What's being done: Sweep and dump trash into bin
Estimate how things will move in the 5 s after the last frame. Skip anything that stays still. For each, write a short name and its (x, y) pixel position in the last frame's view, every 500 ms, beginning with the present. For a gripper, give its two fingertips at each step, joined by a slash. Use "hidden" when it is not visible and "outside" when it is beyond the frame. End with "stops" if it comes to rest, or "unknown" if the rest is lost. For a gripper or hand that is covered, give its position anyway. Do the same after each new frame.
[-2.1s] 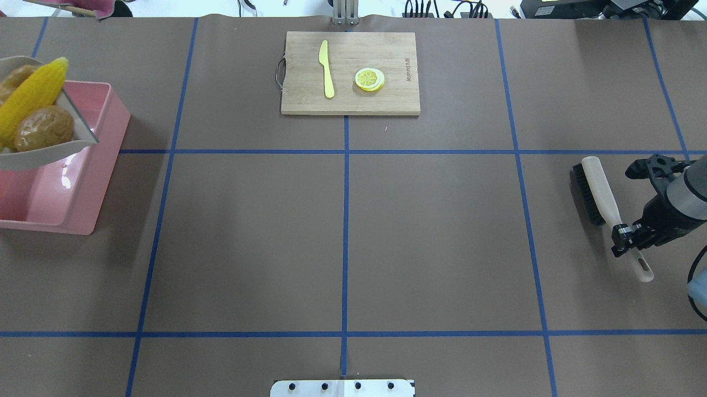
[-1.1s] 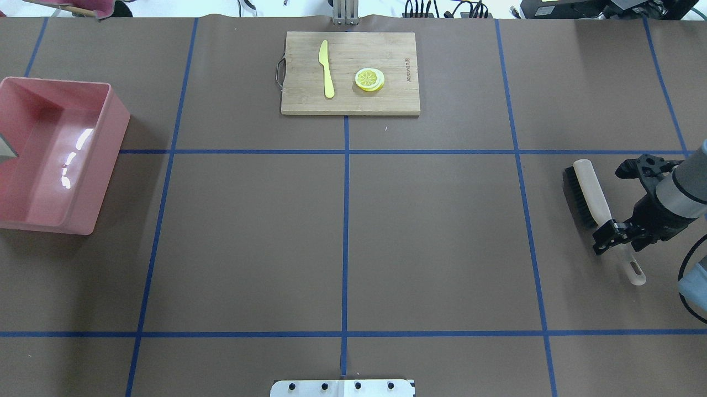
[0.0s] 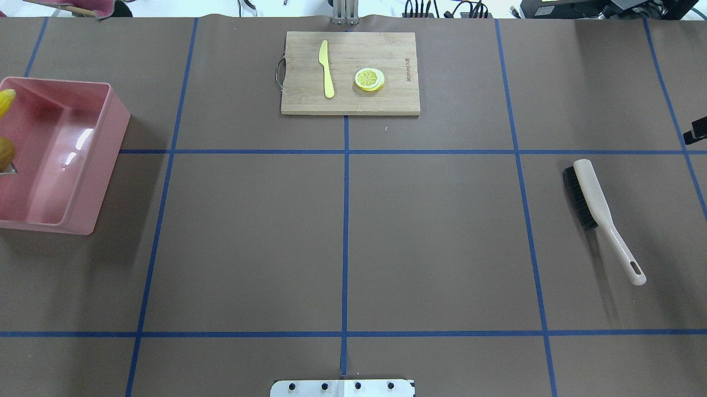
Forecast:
white dustpan: (4, 168) (2, 165) (1, 165) hidden hidden (14, 104) (51, 119) (122, 150) (193, 180) (238, 202) (255, 215)
yellow corn cob: (4, 103) (48, 152) (56, 161) (60, 168) stops
brown potato: (4, 152) (70, 172) (73, 176) (73, 176) (73, 176) (73, 176) hidden hidden hidden hidden hidden
robot's left gripper: outside outside outside outside outside outside outside outside (109, 166)/(109, 167) (195, 207)/(195, 208) (211, 214)/(211, 215)
robot's right gripper: (685, 141)/outside outside outside outside outside outside outside outside outside outside outside

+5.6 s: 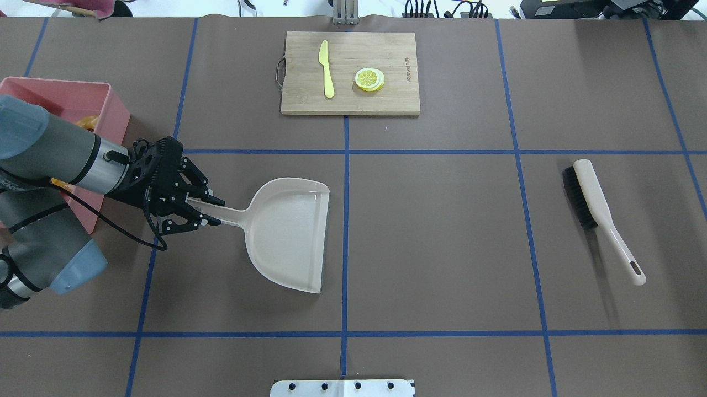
robot's left gripper: (223, 216)/(223, 217) (229, 214)/(228, 217) (228, 198)/(223, 220) (195, 160)/(193, 202) (134, 129)/(152, 167) (6, 114)/(47, 126) outside outside outside outside outside

